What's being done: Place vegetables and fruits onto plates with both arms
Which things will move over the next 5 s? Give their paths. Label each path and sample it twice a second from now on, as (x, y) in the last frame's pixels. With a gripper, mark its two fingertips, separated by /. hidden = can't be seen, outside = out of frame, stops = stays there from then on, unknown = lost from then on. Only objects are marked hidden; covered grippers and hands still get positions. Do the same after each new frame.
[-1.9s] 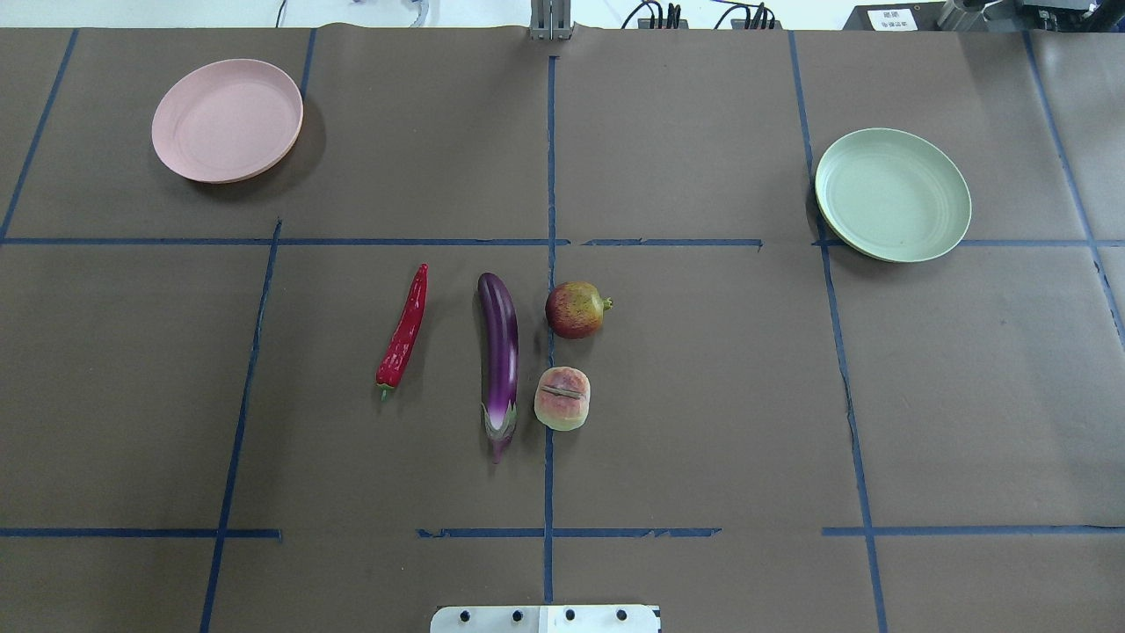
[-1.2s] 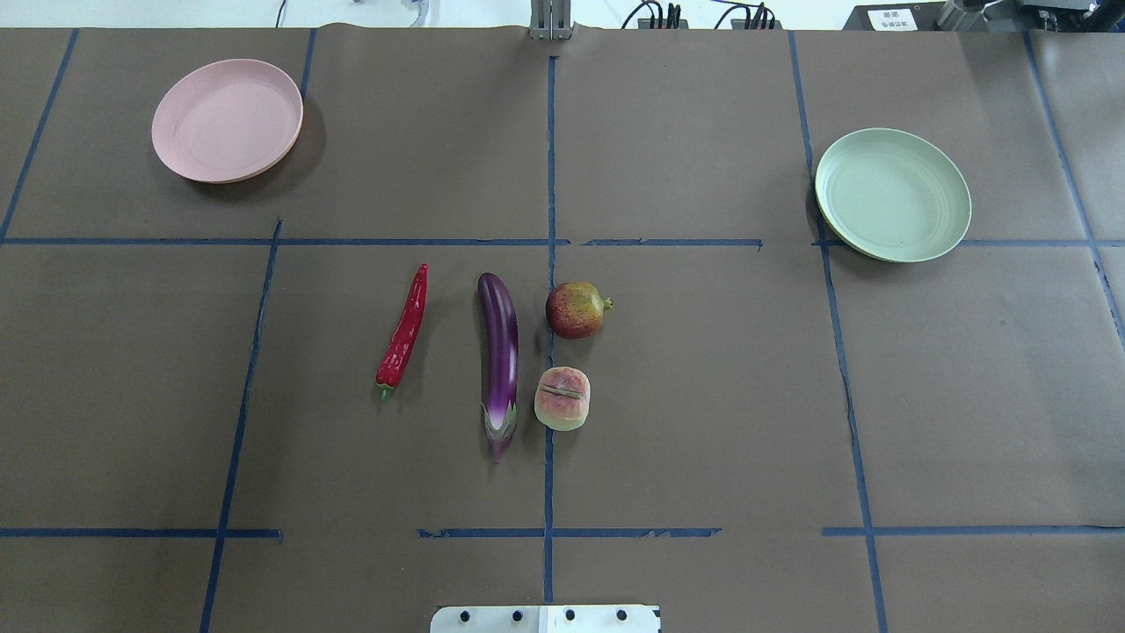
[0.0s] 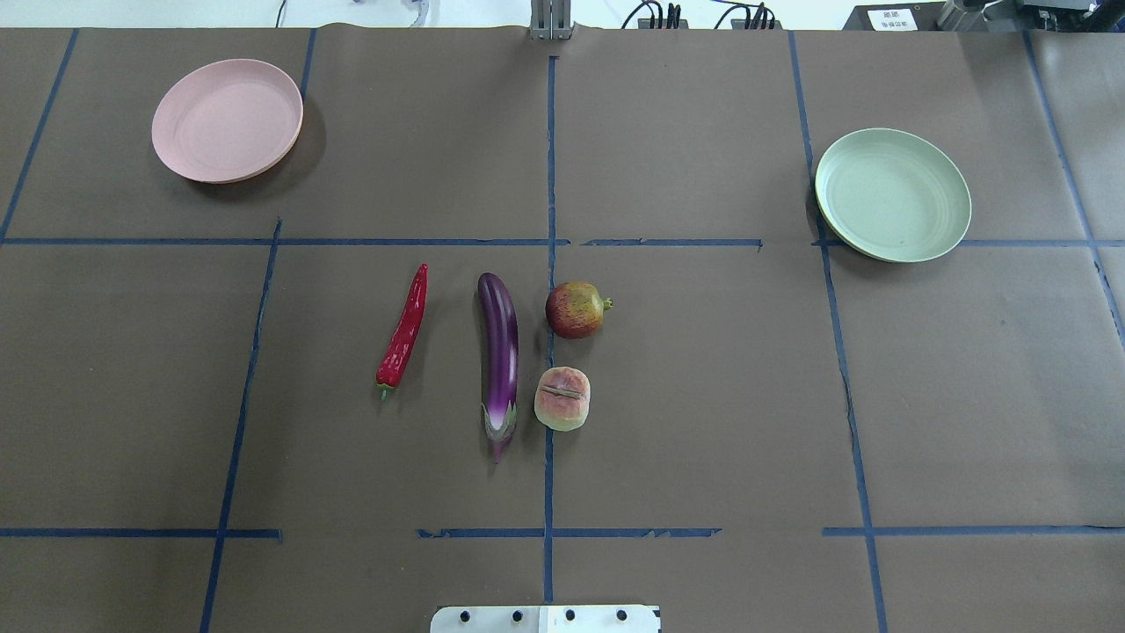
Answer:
pink-yellow peach: (562, 397) (562, 397) (562, 397) (562, 397) (562, 397) (562, 397) (562, 397) (562, 397) (562, 392) (657, 356) (806, 251)
robot's left gripper: outside outside outside outside outside outside outside outside outside outside outside/(38, 276)
robot's right gripper: outside outside (1020, 221)/(1090, 222) (753, 249)/(827, 263) (584, 287)/(654, 308) (519, 333)/(584, 354) (526, 360)/(591, 379) (537, 378)/(601, 395) (535, 381)/(593, 400) (622, 346)/(671, 365) (778, 236)/(829, 246)

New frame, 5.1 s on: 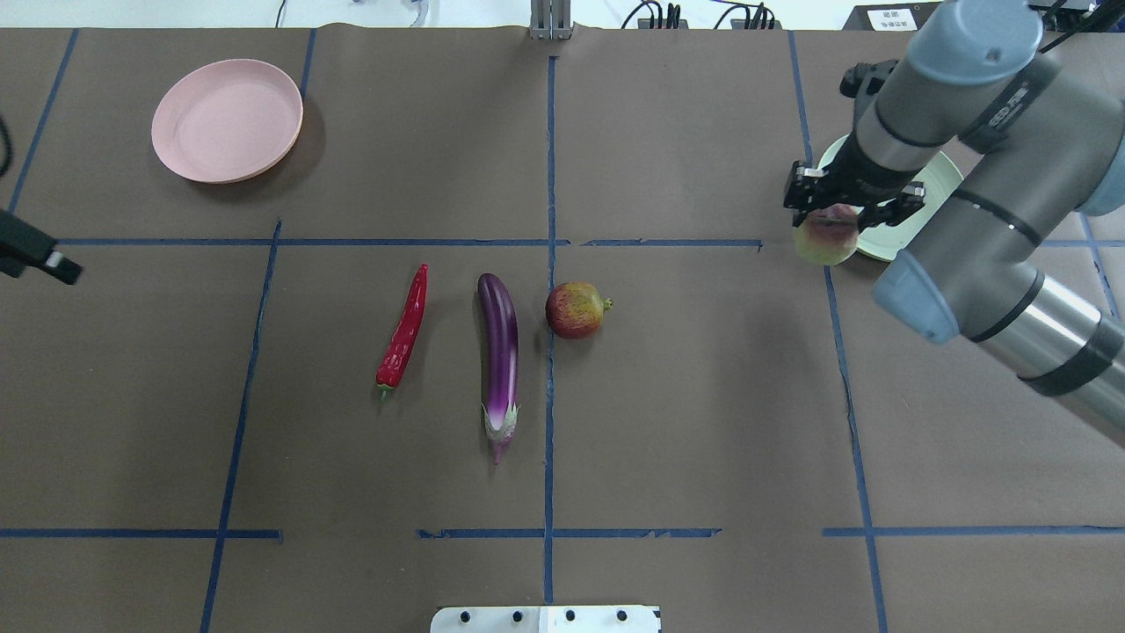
red chili pepper: (404, 331) (404, 331) (404, 331) (404, 331) (384, 281) (319, 210) (212, 136) (199, 113) (195, 124) stops
red pomegranate: (577, 309) (577, 309) (577, 309) (577, 309) (577, 309) (577, 309) (577, 309) (577, 309) (577, 309) (574, 311) (593, 285)
pink-yellow peach: (826, 234) (916, 176) (923, 166) (921, 165) hidden hidden (921, 165) stops
robot's left gripper: (27, 271)/(79, 278) (271, 296)/(332, 309) (347, 339)/(407, 359) (365, 361)/(416, 378) (387, 357)/(404, 362) (316, 249)/(335, 248) (210, 179)/(228, 175) (181, 134)/(208, 127) (157, 119)/(219, 103) (157, 117)/(219, 101) (152, 128)/(214, 111)
robot's right gripper: (798, 222)/(849, 231) (894, 164)/(943, 164) (903, 159)/(959, 159) (876, 138)/(936, 143) (762, 182)/(823, 198) (651, 240)/(713, 264) (572, 286)/(634, 316) (553, 305)/(613, 337) (532, 289)/(587, 324) (547, 290)/(598, 329) (553, 290)/(602, 330)

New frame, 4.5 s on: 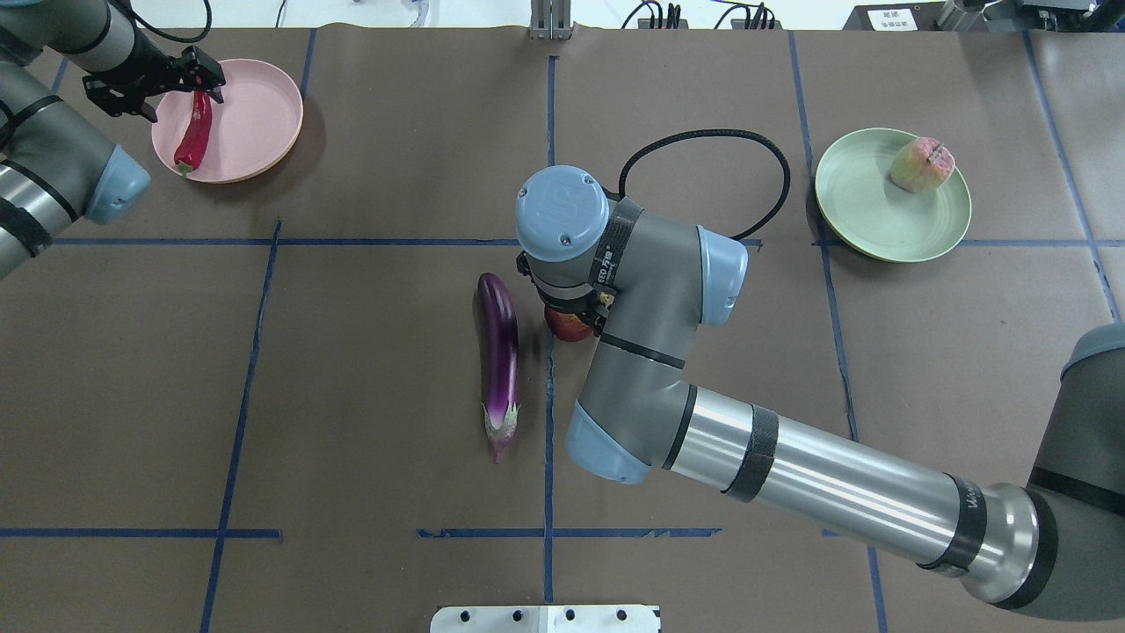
purple eggplant: (501, 362) (501, 362) (501, 362) (501, 362) (501, 362) (501, 362) (501, 362) (497, 339) (395, 201) (266, 121) (227, 130)
red pomegranate: (573, 311) (592, 286) (612, 260) (645, 234) (799, 201) (898, 189) (900, 202) stops
robot's left gripper: (158, 117)/(219, 101) (152, 128)/(214, 111) (175, 133)/(235, 112) (295, 190)/(352, 164) (427, 260)/(485, 230) (476, 339)/(538, 317) (480, 377)/(539, 360) (486, 362)/(517, 354) (390, 210)/(412, 203) (239, 114)/(261, 112) (199, 128)/(244, 126)
robot's right gripper: (547, 290)/(598, 329) (553, 290)/(602, 330) (558, 285)/(598, 319) (630, 208)/(673, 242) (807, 156)/(860, 173) (875, 179)/(930, 189) (873, 177)/(939, 189) (868, 163)/(934, 177) (860, 144)/(926, 162) (880, 180)/(948, 200) (883, 191)/(952, 211)

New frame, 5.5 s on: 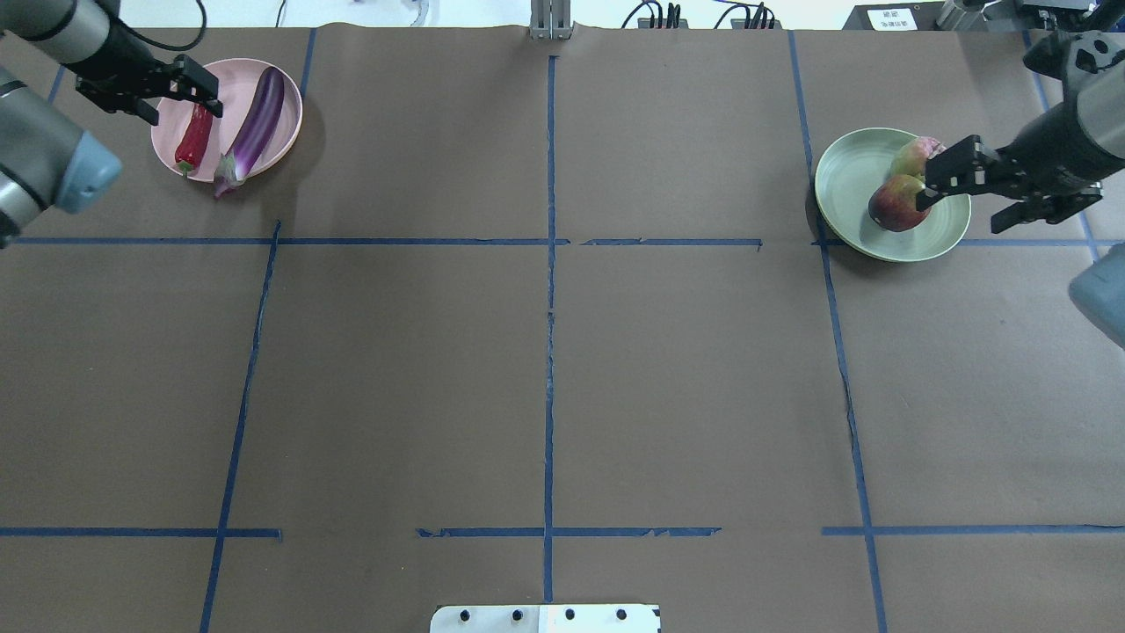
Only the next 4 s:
robot's left gripper: (161, 122)/(221, 116) outside/(61, 185) outside outside outside outside outside outside outside
robot's right gripper: (919, 207)/(988, 226) (1074, 251)/outside outside outside outside outside outside stops

